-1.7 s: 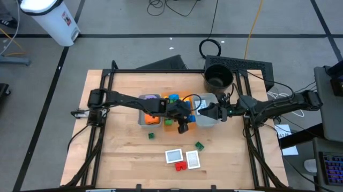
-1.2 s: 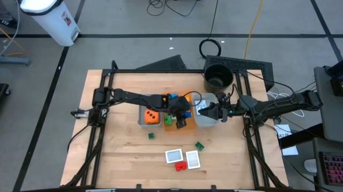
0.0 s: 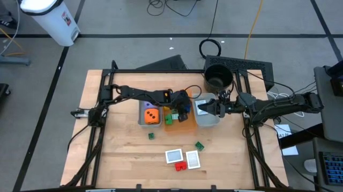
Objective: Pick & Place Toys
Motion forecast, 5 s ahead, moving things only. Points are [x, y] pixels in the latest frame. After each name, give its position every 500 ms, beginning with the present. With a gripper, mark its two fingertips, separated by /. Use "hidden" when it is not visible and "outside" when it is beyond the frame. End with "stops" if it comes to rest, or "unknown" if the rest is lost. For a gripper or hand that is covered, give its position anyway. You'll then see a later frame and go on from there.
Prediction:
green toy block: [199, 146] [199, 146] [199, 146] [199, 146] [199, 146] [199, 146] [199, 146] [200, 145] [201, 144] [202, 141] [190, 116]
robot's left gripper: [187, 106]/[189, 112] [189, 106]/[191, 111] [191, 100]/[192, 104] [186, 100]/[182, 104] [162, 111]/[160, 115] [155, 123]/[153, 127] [155, 124]/[153, 128] [155, 125]/[153, 128] [156, 124]/[154, 127] [156, 122]/[155, 125] [159, 113]/[159, 116]
robot's right gripper: [199, 107]/[198, 106] [199, 107]/[198, 106] [199, 107]/[198, 105] [209, 98]/[205, 96] [207, 109]/[204, 105] [189, 148]/[191, 143] [199, 149]/[203, 145] [197, 148]/[203, 143] [199, 146]/[205, 140] [200, 143]/[203, 140] [185, 119]/[186, 117]

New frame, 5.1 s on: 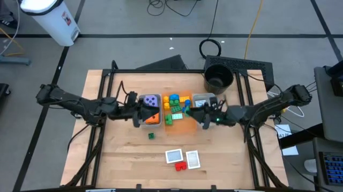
robot's left gripper: [161, 109]/[160, 111] [172, 105]/[171, 108] [185, 106]/[184, 111] [190, 108]/[189, 113] [190, 108]/[189, 112] [190, 108]/[189, 111] [190, 108]/[189, 111] [190, 108]/[189, 110] [189, 111]/[188, 114] [187, 115]/[186, 119] [185, 115]/[187, 119]
robot's right gripper: [186, 113]/[186, 110] [185, 105]/[184, 103] [184, 104]/[184, 102] [185, 104]/[184, 102] [184, 105]/[184, 103] [185, 105]/[184, 103] [184, 105]/[184, 103] [184, 105]/[184, 103] [186, 103]/[185, 99] [202, 90]/[199, 84] [205, 97]/[204, 91]

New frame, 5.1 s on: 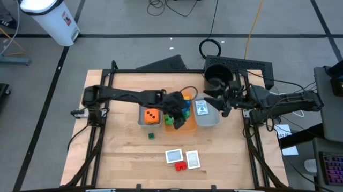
green toy block: [185, 114] [182, 118] [180, 119] [179, 121] stops
robot's left gripper: [185, 116]/[186, 120] [179, 120]/[181, 124] [176, 120]/[176, 124] [175, 121]/[176, 126] [174, 118]/[176, 125] [167, 106]/[170, 114] [154, 126]/[157, 134] [148, 132]/[152, 140] [150, 131]/[153, 141] [152, 132]/[153, 142] [152, 135]/[153, 140]

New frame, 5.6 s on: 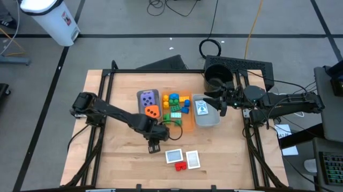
small green toy block: hidden hidden [189, 107] [199, 104] [203, 104] [204, 105] [204, 105] [204, 106] hidden hidden hidden
robot's left gripper: [155, 137]/[156, 142] [177, 118]/[178, 123] [192, 100]/[193, 106] [202, 100]/[203, 107] [206, 100]/[206, 107] [206, 100]/[206, 107] [206, 101]/[206, 108] [206, 101]/[207, 108] [207, 94]/[208, 104] [180, 68]/[184, 83] [158, 73]/[161, 84]
robot's right gripper: [203, 99]/[204, 94] [203, 102]/[203, 98] [209, 106]/[204, 104] [211, 100]/[204, 101] [212, 101]/[203, 102] [207, 103]/[199, 104] [207, 102]/[199, 103] [204, 104]/[199, 104] [207, 101]/[202, 101] [205, 95]/[200, 95] [178, 107]/[179, 103]

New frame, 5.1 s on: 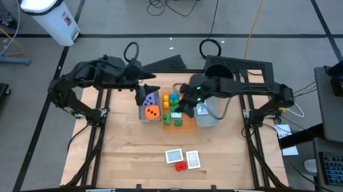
robot's left gripper: [157, 76]/[161, 87] [156, 81]/[158, 92] [168, 98]/[168, 108] [170, 100]/[169, 110] [170, 100]/[169, 110] [167, 102]/[166, 112] [157, 108]/[156, 118] [159, 116]/[158, 127] [170, 118]/[171, 131] stops
robot's right gripper: [175, 110]/[176, 106] [181, 118]/[182, 114] [182, 117]/[182, 113] [183, 118]/[183, 113] [183, 119]/[183, 114] [182, 116]/[183, 109] [176, 103]/[179, 96] [178, 114]/[180, 108] [196, 125]/[192, 119] [198, 130]/[194, 124] [198, 131]/[194, 126]

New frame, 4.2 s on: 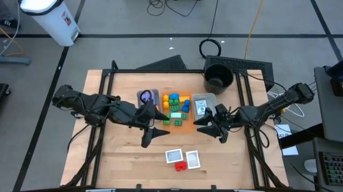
white playing card box: [193, 159] [193, 159] [193, 159] [193, 159] [193, 159] [193, 159] [193, 159] [193, 159] [196, 157] [202, 152] [208, 146]
robot's left gripper: [170, 119]/[171, 132] [172, 119]/[172, 132] [172, 118]/[172, 132] [172, 118]/[172, 132] [173, 115]/[174, 127] [176, 118]/[176, 130] [176, 145]/[177, 157] [164, 155]/[164, 167] [156, 166]/[153, 180] [158, 164]/[154, 178] [163, 149]/[161, 162]
robot's right gripper: [197, 129]/[194, 123] [198, 129]/[194, 124] [198, 131]/[194, 125] [201, 137]/[197, 131] [203, 143]/[199, 137] [199, 161]/[197, 154] [202, 155]/[204, 152] [188, 163]/[190, 162] [186, 160]/[187, 160] [198, 152]/[198, 152] [211, 137]/[211, 137]

